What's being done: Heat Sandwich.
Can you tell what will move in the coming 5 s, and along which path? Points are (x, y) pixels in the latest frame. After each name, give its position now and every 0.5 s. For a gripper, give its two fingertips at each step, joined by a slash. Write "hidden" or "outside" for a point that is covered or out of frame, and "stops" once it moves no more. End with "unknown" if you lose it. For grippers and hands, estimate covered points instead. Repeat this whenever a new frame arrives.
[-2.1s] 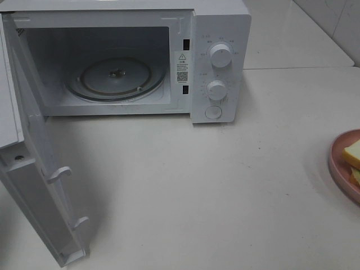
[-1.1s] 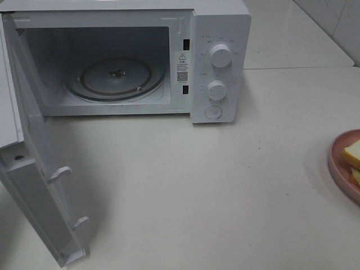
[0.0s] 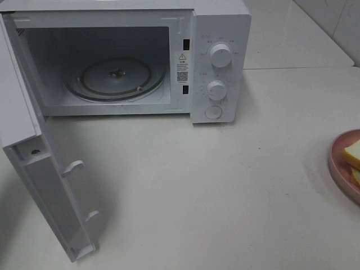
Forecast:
white microwave door: (37, 140) (39, 138) (43, 136) (73, 113) (98, 86) (102, 75) (102, 72) stops
black robot gripper: outside outside outside (19, 79)/(39, 117) (41, 75)/(62, 119) (44, 67)/(85, 126) (26, 41)/(111, 132) (52, 27)/(112, 133) (87, 40)/(104, 141) (91, 44)/(107, 143) (105, 46)/(116, 138)

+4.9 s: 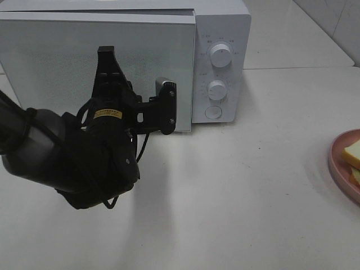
black robot gripper: (106, 48)/(117, 141) (100, 38)/(111, 126) (101, 38)/(112, 124) (103, 37)/(112, 123) (103, 37)/(112, 121) (103, 37)/(112, 121) (107, 36)/(119, 122) (112, 47)/(131, 138) (111, 59)/(163, 148) (107, 66)/(208, 148) (163, 103)/(215, 160)

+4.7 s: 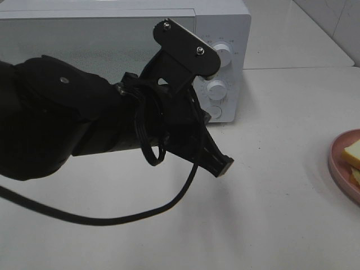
black robot gripper: (128, 78)/(226, 167) (186, 120)/(208, 156) (111, 134)/(126, 133) (18, 112)/(28, 122) outside outside outside outside outside outside outside

